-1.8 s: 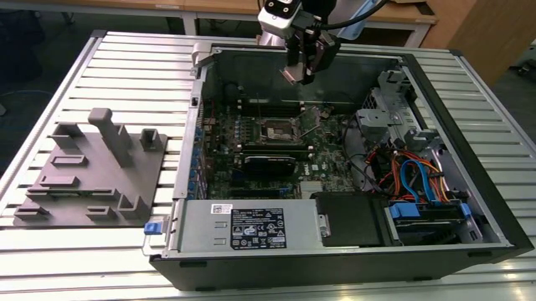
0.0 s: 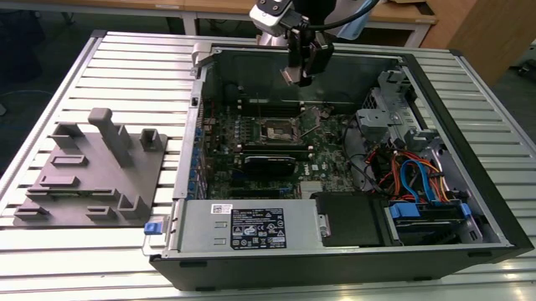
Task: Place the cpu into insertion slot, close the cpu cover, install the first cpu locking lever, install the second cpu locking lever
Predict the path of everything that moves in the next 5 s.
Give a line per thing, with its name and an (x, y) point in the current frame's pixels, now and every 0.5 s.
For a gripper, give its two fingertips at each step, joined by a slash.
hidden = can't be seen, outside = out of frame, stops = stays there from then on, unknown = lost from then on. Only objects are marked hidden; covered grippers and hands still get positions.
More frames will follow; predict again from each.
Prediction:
silver square CPU: (296, 75) (294, 77) (293, 78) (291, 79) (290, 81) (290, 82) (289, 84) (289, 86) (289, 87) stops
gripper: (301, 92)/(293, 76) (300, 92)/(292, 76) (298, 94)/(291, 78) (296, 97)/(290, 80) (294, 99)/(290, 82) (292, 101)/(289, 84) (292, 102)/(289, 85) (292, 102)/(289, 85) (292, 102)/(289, 85) (291, 103)/(289, 86) (291, 106)/(288, 90)

